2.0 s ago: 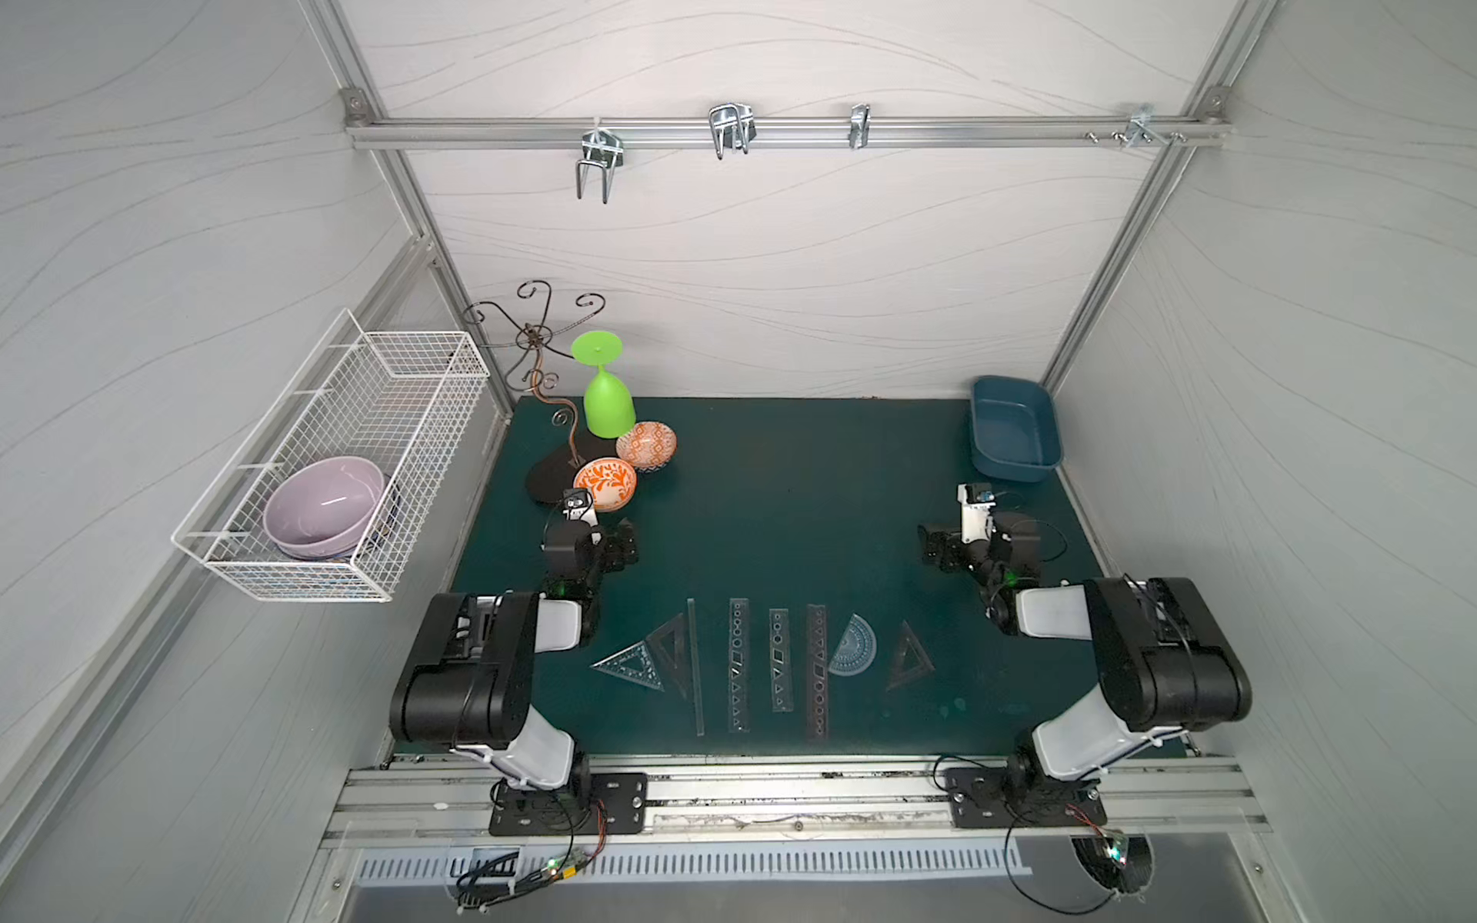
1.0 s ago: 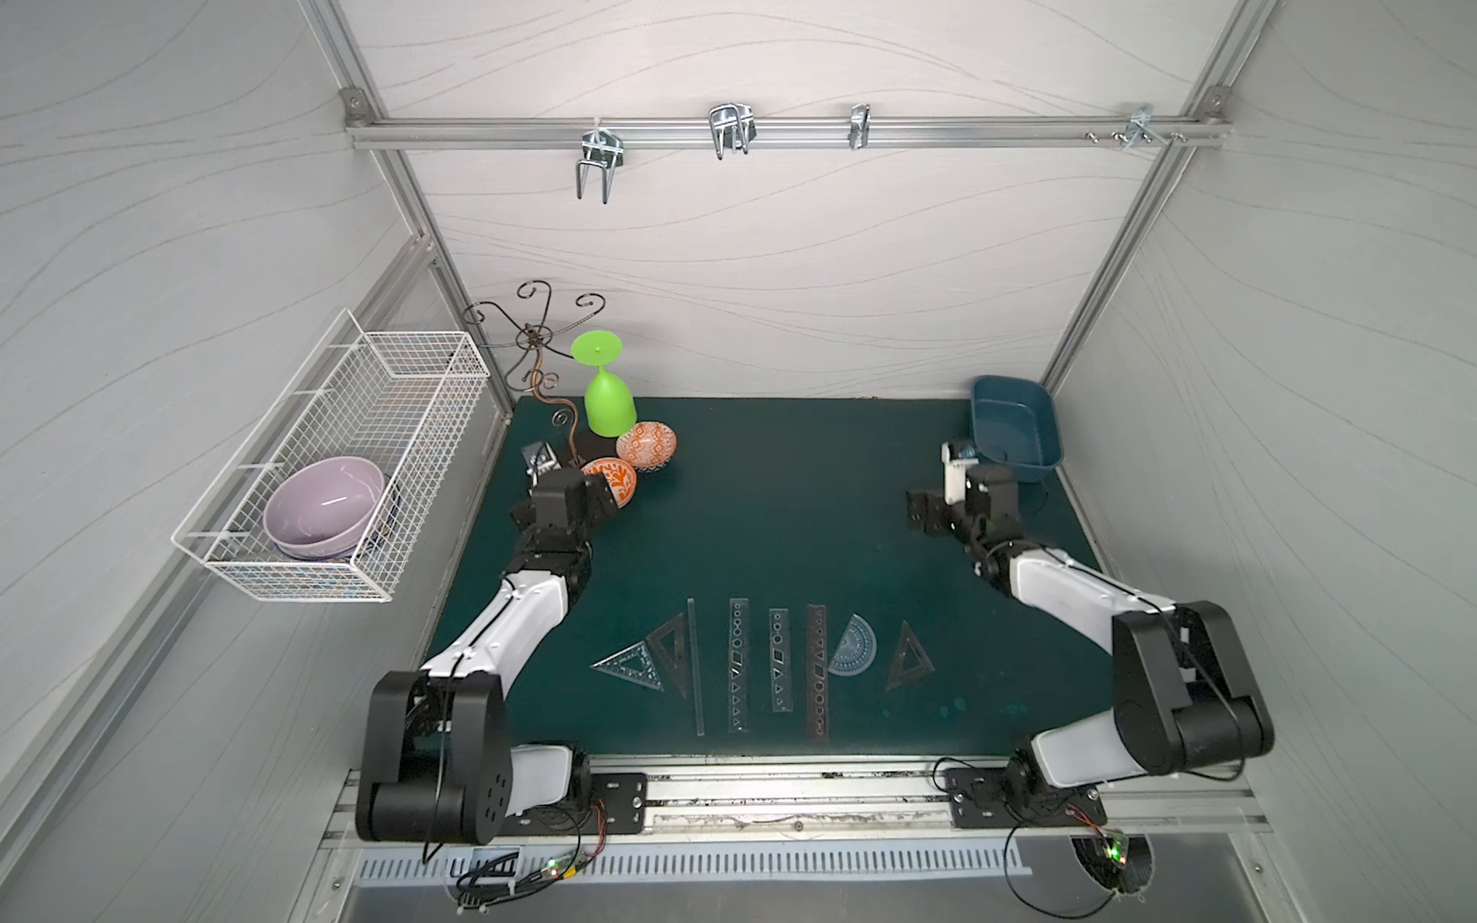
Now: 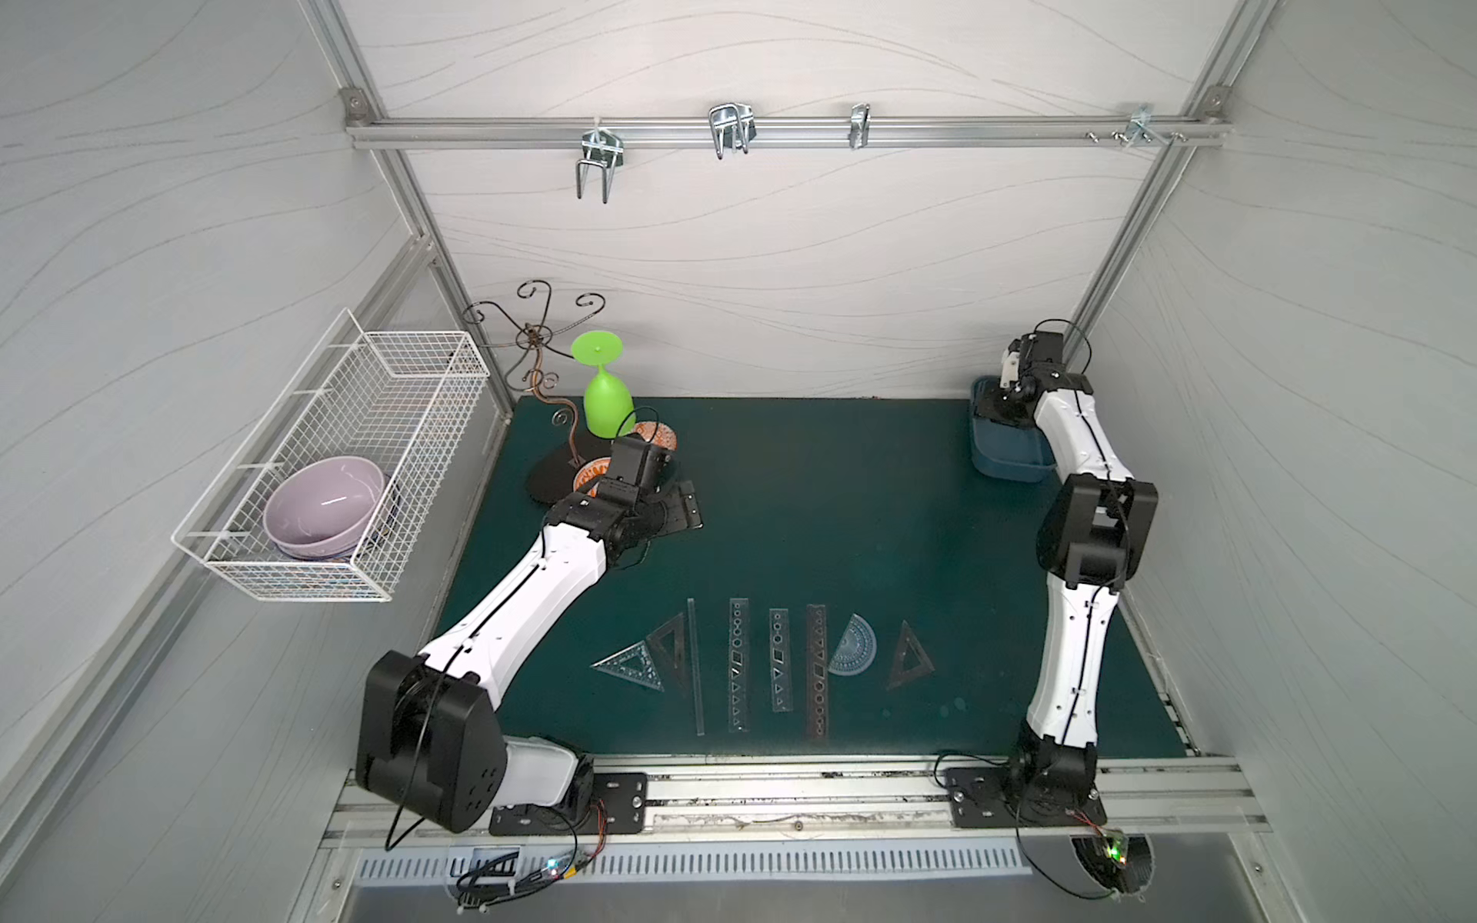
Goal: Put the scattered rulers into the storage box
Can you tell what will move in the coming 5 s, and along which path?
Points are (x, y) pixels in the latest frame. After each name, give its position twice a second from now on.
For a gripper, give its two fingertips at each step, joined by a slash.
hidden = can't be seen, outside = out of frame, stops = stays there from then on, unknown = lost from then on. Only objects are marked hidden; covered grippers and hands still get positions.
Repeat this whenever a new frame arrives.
blue storage box: (1013, 429) (1013, 429) (1009, 427) (925, 442) (834, 477) (815, 489) stops
left gripper: (702, 524)/(692, 485) (711, 533)/(702, 494) (711, 533)/(704, 494) (713, 529)/(706, 496) (713, 532)/(708, 501) (727, 510)/(718, 480) (771, 474)/(765, 445) (783, 476)/(779, 449) (774, 493)/(771, 466) (765, 503)/(763, 475) (760, 466)/(758, 439)
right gripper: (972, 415)/(976, 381) (967, 427)/(972, 402) (965, 429)/(970, 411) (895, 461)/(897, 444) (834, 524)/(834, 508) (854, 524)/(847, 496) (861, 515)/(863, 492) (857, 509)/(864, 489) (850, 486)/(859, 466) (852, 478)/(861, 457) (856, 489)/(865, 468)

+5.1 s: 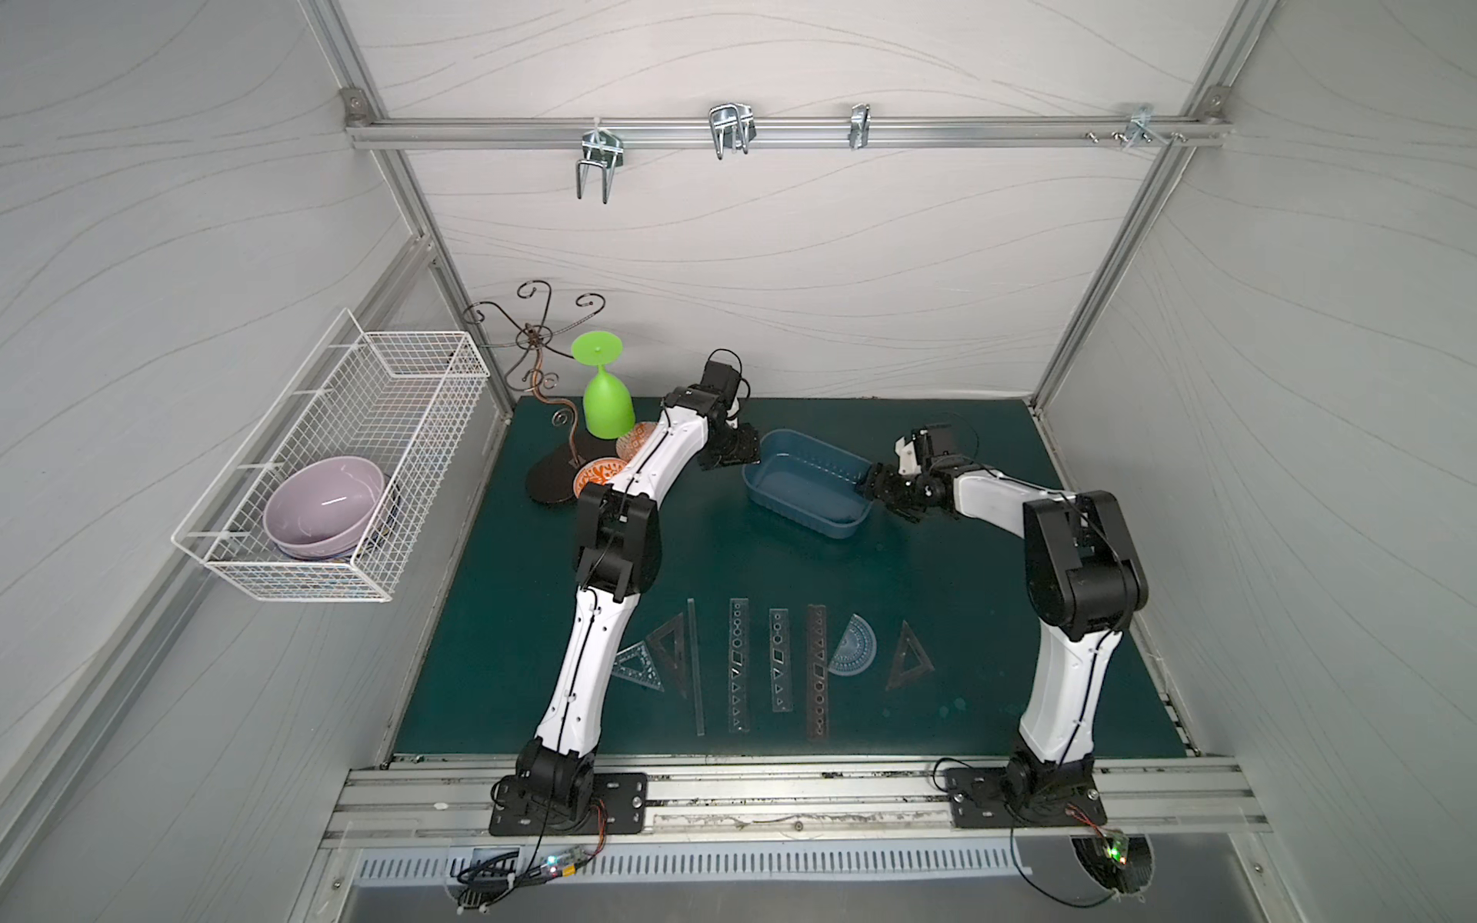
blue storage box: (810, 482) (805, 480) (798, 478) (792, 478) (792, 478) (784, 494) (780, 503) stops
left gripper: (759, 459)/(757, 432) (757, 482)/(750, 455) (757, 501)/(752, 471) (738, 429)/(736, 397) (743, 468)/(738, 441) (735, 492)/(732, 472) (731, 505)/(728, 484) (727, 519)/(722, 494) (710, 576)/(706, 548) (705, 647)/(706, 620) (706, 652)/(709, 629)
right gripper: (856, 491)/(865, 471) (845, 468)/(856, 448) (833, 461)/(845, 441) (828, 464)/(840, 443) (828, 464)/(840, 443) (815, 461)/(828, 439) (821, 472)/(833, 448) (838, 487)/(847, 461) (802, 595)/(800, 567) (804, 609)/(804, 585) (816, 607)/(816, 584)

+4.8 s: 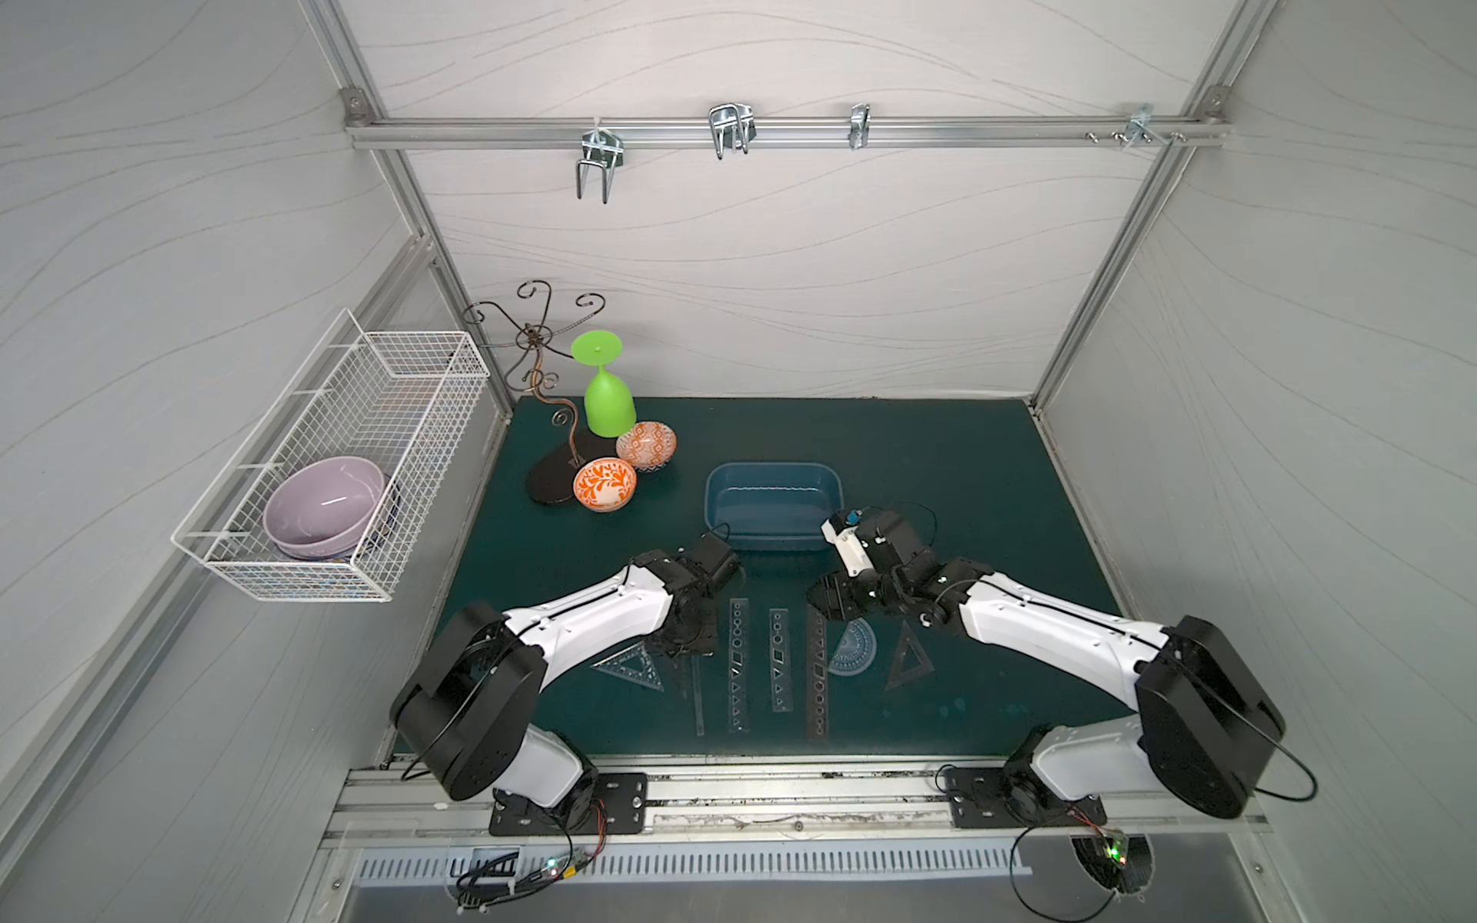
thin clear ruler: (695, 667) (695, 667) (693, 667) (686, 646) (737, 541) (765, 490) (766, 502) (768, 512) stops
left gripper: (709, 653)/(711, 628) (704, 651)/(706, 630) (698, 648)/(701, 635) (687, 632)/(693, 627) (748, 535)/(744, 529) (776, 488)/(771, 481) (780, 497)/(775, 491) (786, 509)/(782, 500) (798, 512)/(782, 499) (775, 519)/(780, 492) (726, 621)/(726, 593)
right gripper: (812, 609)/(812, 586) (819, 605)/(819, 581) (827, 597)/(827, 574) (859, 591)/(849, 564) (885, 627)/(873, 595) (890, 636)/(877, 600) (889, 630)/(875, 596) (891, 628)/(877, 593) (889, 623)/(875, 591) (863, 627)/(851, 597) (793, 634)/(790, 613)

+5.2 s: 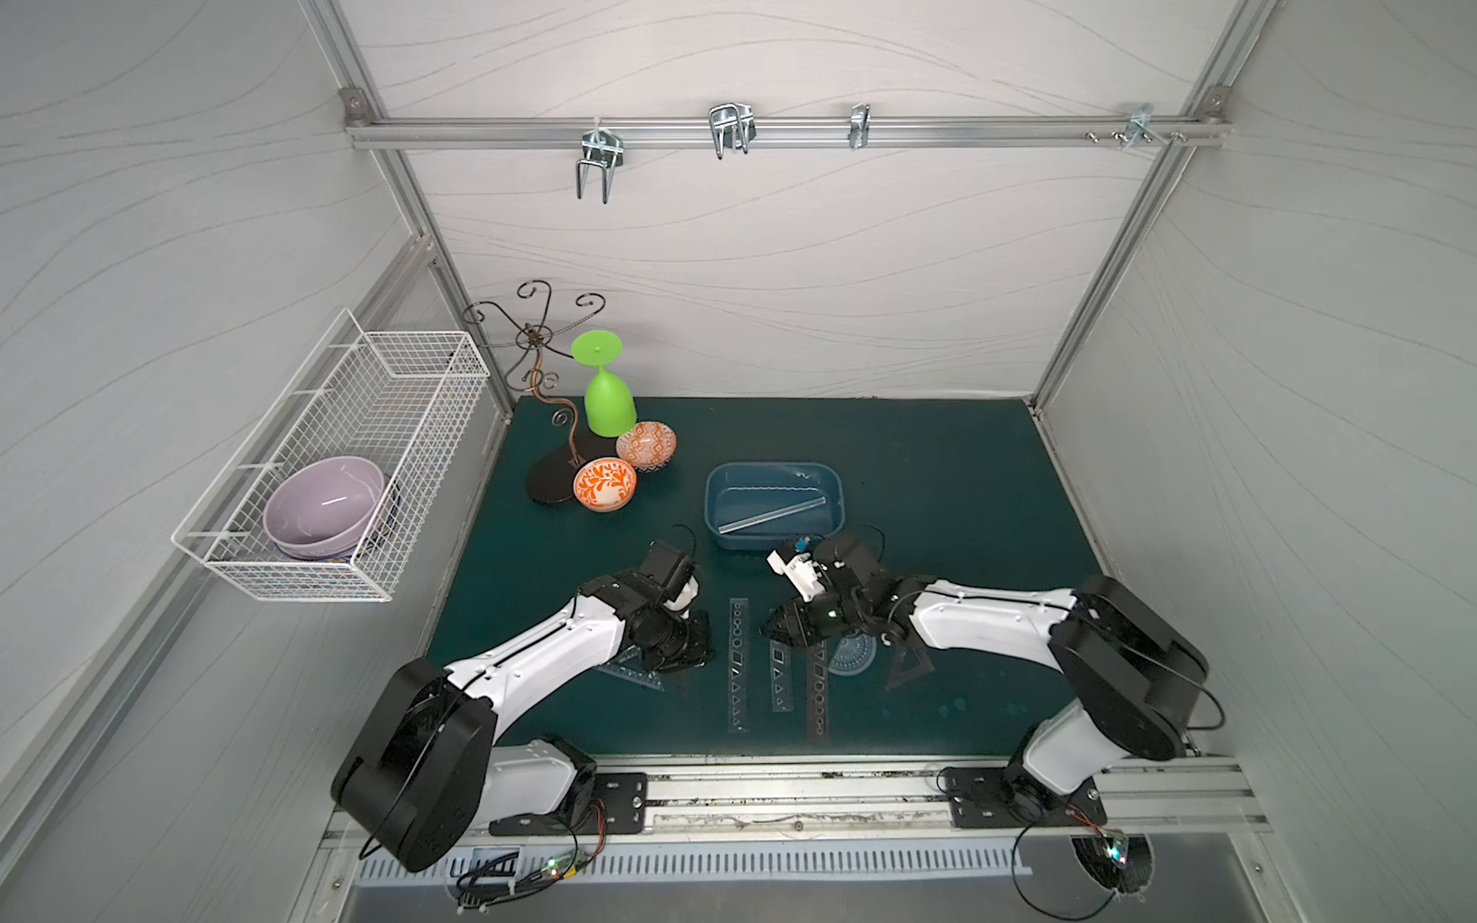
long clear stencil ruler: (738, 665) (738, 665) (738, 665) (739, 665) (743, 665) (750, 665) (749, 658) (764, 628) (768, 630) (767, 623) (772, 555)
left gripper: (709, 658)/(706, 630) (722, 662)/(713, 636) (732, 663)/(720, 641) (740, 658)/(729, 640) (747, 652)/(736, 636) (754, 646)/(745, 632) (752, 641)/(747, 632) (774, 609)/(769, 600) (780, 614)/(775, 604) (772, 612)/(770, 597) (727, 580)/(730, 552)
right gripper: (768, 637)/(768, 618) (745, 630)/(749, 616) (743, 632)/(748, 618) (744, 633)/(748, 619) (748, 635)/(752, 622) (759, 639)/(761, 625) (780, 630)/(781, 614) (802, 575)/(798, 559) (787, 576)/(784, 561) (783, 564)/(783, 555) (800, 508)/(800, 499)

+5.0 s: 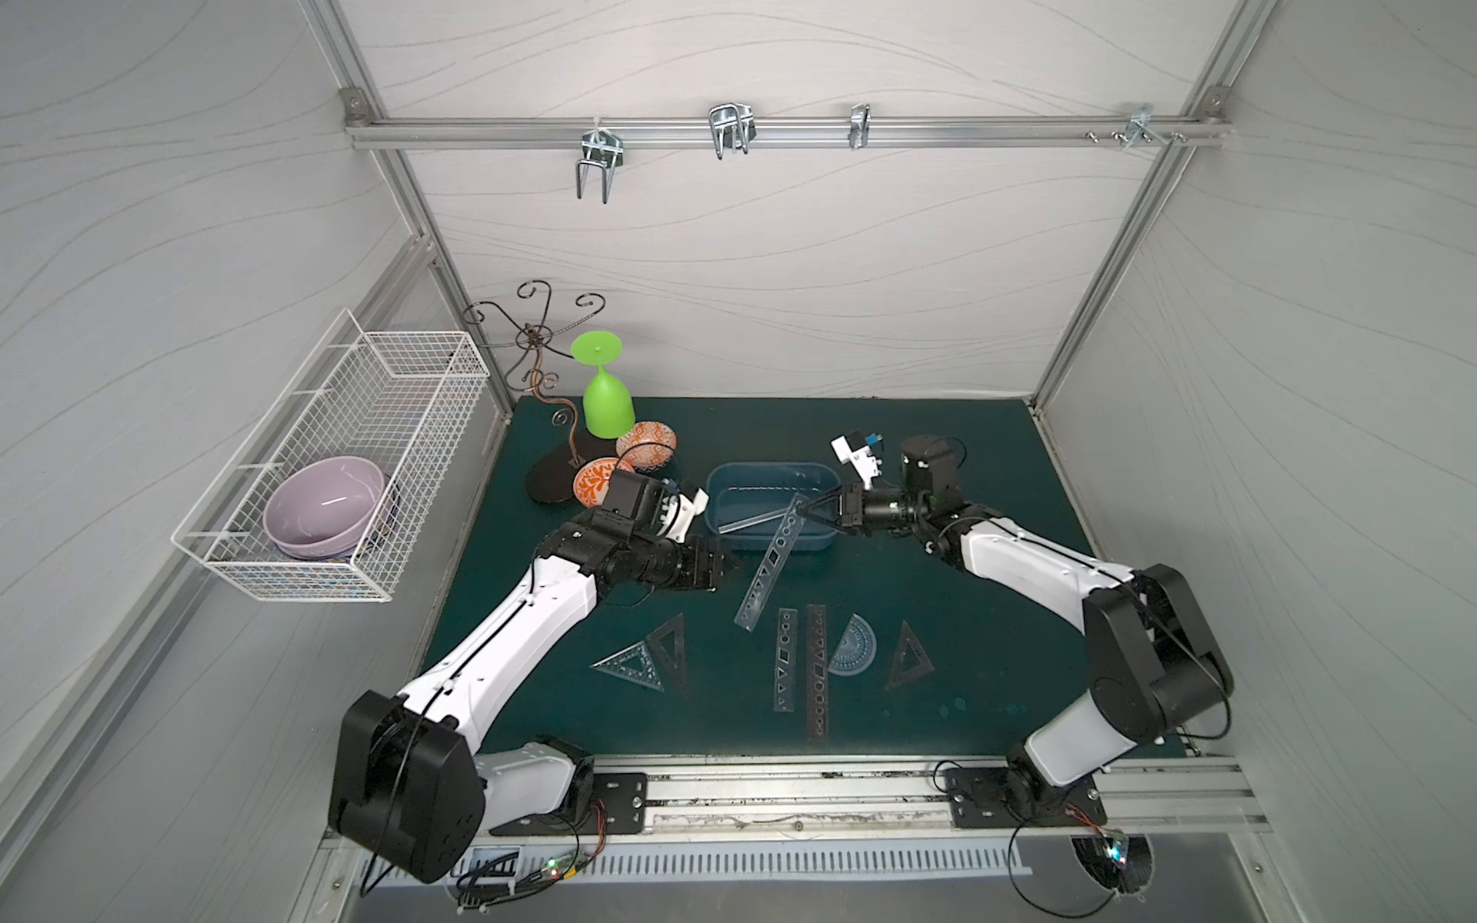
long clear stencil ruler: (771, 561) (782, 480) (759, 478) (761, 487) (763, 497) (767, 511) stops
left gripper: (729, 581)/(732, 554) (702, 561)/(702, 521) (699, 563)/(699, 521) (698, 564)/(698, 521) (697, 565)/(697, 521) (716, 603)/(716, 566) (724, 653)/(714, 624) (730, 655)/(721, 627) (732, 657)/(722, 631) (739, 649)/(729, 626) (754, 638)/(742, 617)
right gripper: (798, 512)/(798, 503) (815, 448)/(817, 441) (789, 448)/(792, 441) (796, 454)/(797, 442) (802, 460)/(802, 443) (803, 525)/(798, 507) (789, 653)/(787, 639) (778, 655)/(778, 641) (781, 645)/(781, 630) (777, 627)/(777, 611) (775, 623)/(775, 610)

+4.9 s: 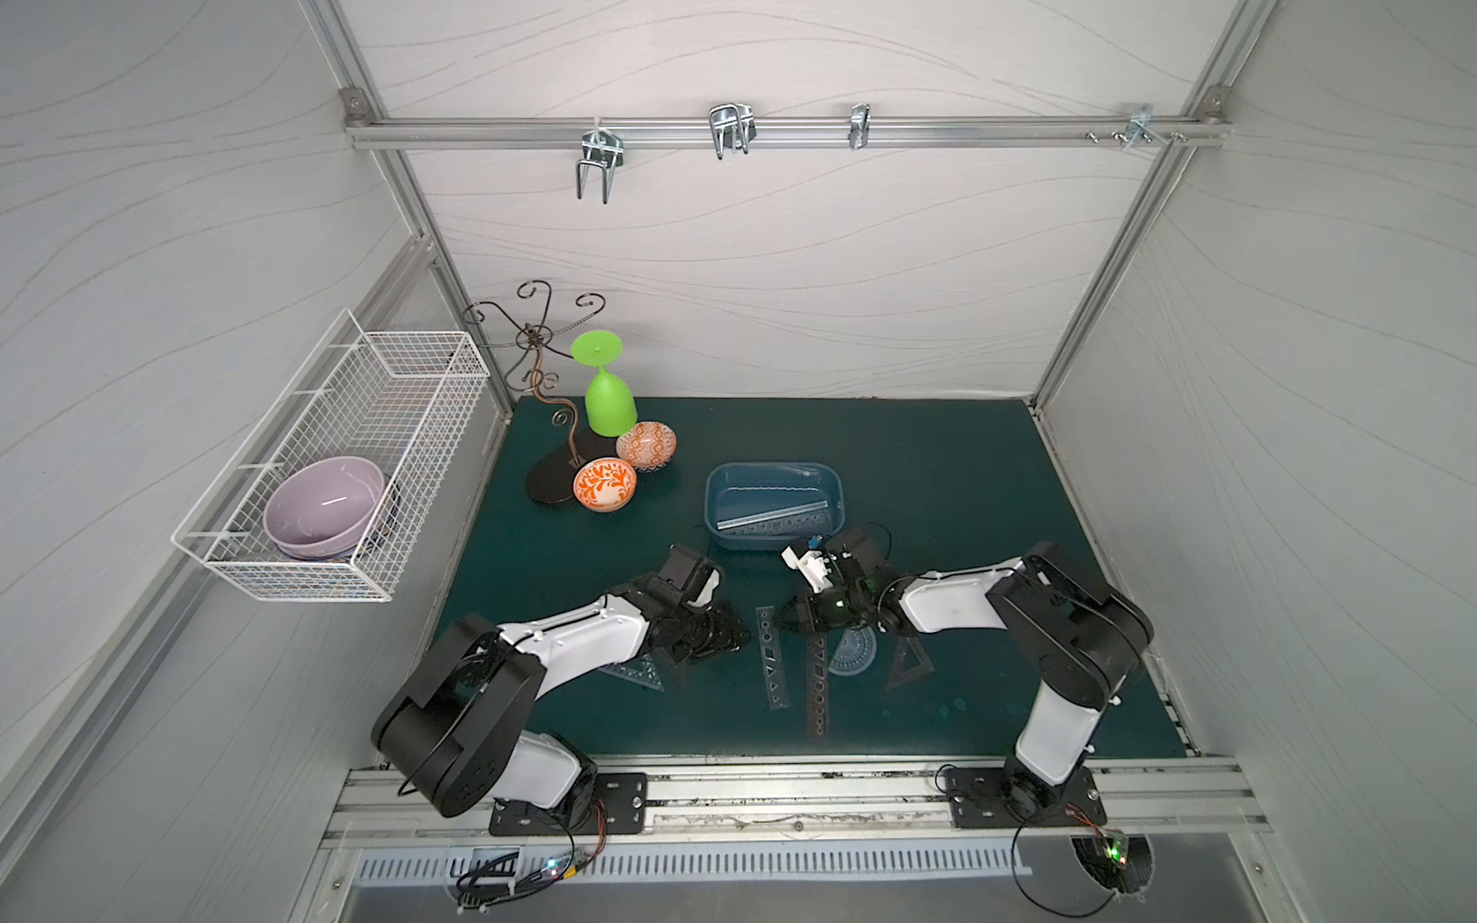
left gripper: (750, 641)/(738, 618) (770, 626)/(758, 610) (773, 625)/(761, 609) (771, 625)/(759, 609) (769, 625)/(757, 609) (771, 623)/(761, 609) (773, 621)/(768, 611) (781, 600)/(777, 591) (787, 585)/(782, 575) stops
right gripper: (775, 623)/(775, 609) (775, 625)/(775, 611) (773, 619)/(775, 605) (769, 623)/(771, 609) (771, 623)/(773, 609) (777, 625)/(780, 611) (780, 625)/(782, 611) (792, 599)/(792, 585) (798, 580)/(797, 566) (778, 579)/(778, 565) (778, 575)/(778, 568)

